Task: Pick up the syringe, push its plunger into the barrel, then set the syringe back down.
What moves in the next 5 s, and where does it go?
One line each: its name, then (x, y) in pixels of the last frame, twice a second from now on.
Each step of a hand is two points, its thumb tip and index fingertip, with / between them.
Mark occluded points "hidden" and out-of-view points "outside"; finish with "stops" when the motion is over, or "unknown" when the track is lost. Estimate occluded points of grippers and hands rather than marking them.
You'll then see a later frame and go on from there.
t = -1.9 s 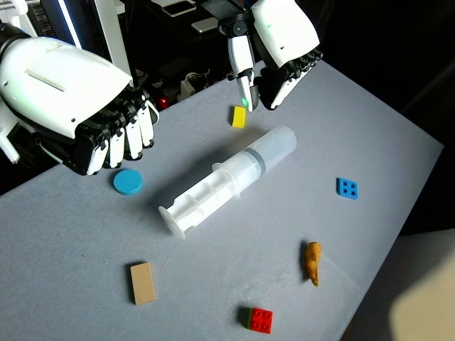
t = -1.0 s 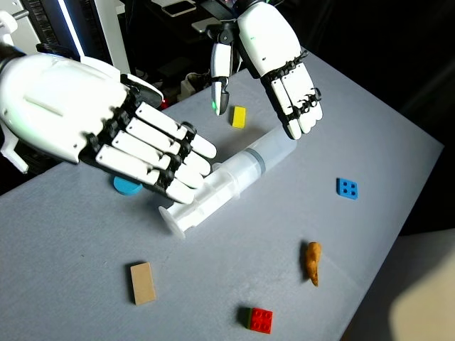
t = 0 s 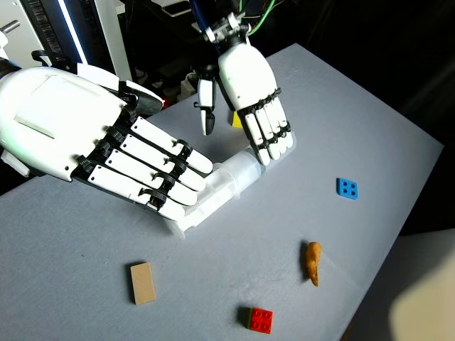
large translucent plastic syringe: (230, 180) (230, 180) (230, 180) (228, 179) (226, 178) (225, 178) (225, 178) (227, 179) (216, 181) (217, 175) (237, 180)
left robot hand: (163, 104)/(212, 169) (163, 104)/(211, 170) (163, 104)/(211, 170) (163, 104)/(211, 170) (163, 104)/(211, 169) (163, 104)/(212, 169) (163, 104)/(212, 169) (164, 103)/(209, 177) (166, 102)/(205, 185) (149, 83)/(152, 212) (119, 47)/(114, 224)
right robot hand: (207, 134)/(265, 165) (212, 143)/(267, 175) (213, 151)/(264, 181) (215, 157)/(265, 190) (216, 161)/(267, 196) (216, 163)/(267, 198) (217, 163)/(263, 199) (213, 163)/(254, 185) (198, 161)/(235, 197) (202, 158)/(231, 202) (228, 161)/(255, 207)

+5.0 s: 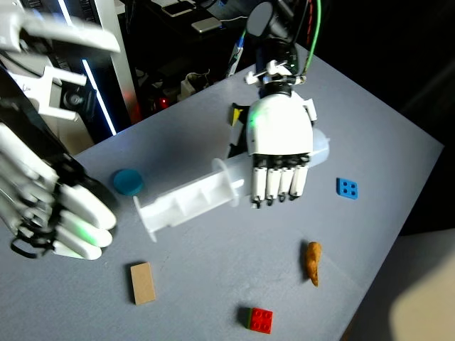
large translucent plastic syringe: (237, 180) (250, 180) (254, 179) (258, 178) (263, 177) (272, 176) (280, 176) (290, 174) (300, 168) (306, 162) (305, 159)
left robot hand: (119, 47)/(114, 224) (82, 124)/(69, 283) (117, 136)/(108, 273) (152, 148)/(148, 263) (185, 156)/(184, 255) (209, 151)/(206, 251) (233, 146)/(229, 248) (254, 140)/(250, 240) (271, 126)/(269, 224) (282, 116)/(283, 211) (282, 110)/(285, 204)
right robot hand: (228, 161)/(255, 207) (240, 161)/(270, 205) (244, 159)/(274, 204) (248, 157)/(279, 203) (252, 156)/(284, 202) (260, 156)/(294, 200) (267, 156)/(303, 197) (272, 156)/(309, 196) (273, 156)/(310, 196) (271, 156)/(308, 196) (268, 155)/(304, 197)

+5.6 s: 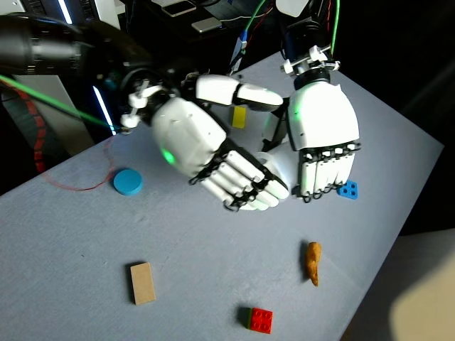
large translucent plastic syringe: (304, 156) (290, 158) (267, 168) (263, 177) (261, 183) (261, 184) (260, 190) (259, 194) (258, 193) (255, 190) (251, 188)
left robot hand: (282, 102)/(288, 195) (257, 99)/(266, 215) (230, 105)/(242, 225) (231, 106)/(254, 202) (227, 104)/(262, 184) (217, 96)/(265, 173) (207, 105)/(257, 175) (199, 110)/(247, 174) (197, 114)/(239, 182) (195, 113)/(237, 180) (189, 120)/(215, 176)
right robot hand: (264, 154)/(299, 198) (251, 156)/(280, 202) (231, 165)/(261, 207) (228, 173)/(254, 216) (227, 178)/(251, 222) (227, 179)/(253, 223) (226, 180)/(259, 232) (222, 179)/(262, 245) (223, 181)/(267, 252) (234, 178)/(299, 235) (254, 166)/(308, 203)

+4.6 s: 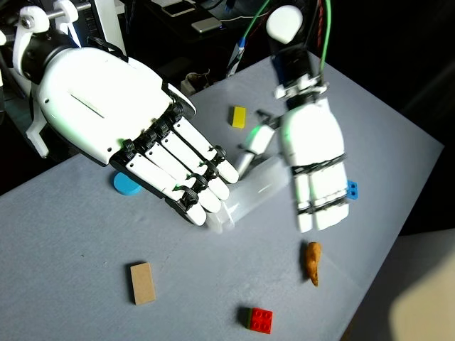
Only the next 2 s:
large translucent plastic syringe: (254, 190) (250, 188) (247, 186) (244, 184) (243, 183)
left robot hand: (194, 112)/(237, 180) (187, 122)/(209, 175) (180, 131)/(182, 171) (176, 137)/(165, 168) (177, 138)/(164, 168)
right robot hand: (237, 177)/(305, 232) (259, 163)/(309, 196) (281, 148)/(312, 159) (297, 136)/(317, 134) (304, 127)/(322, 125)

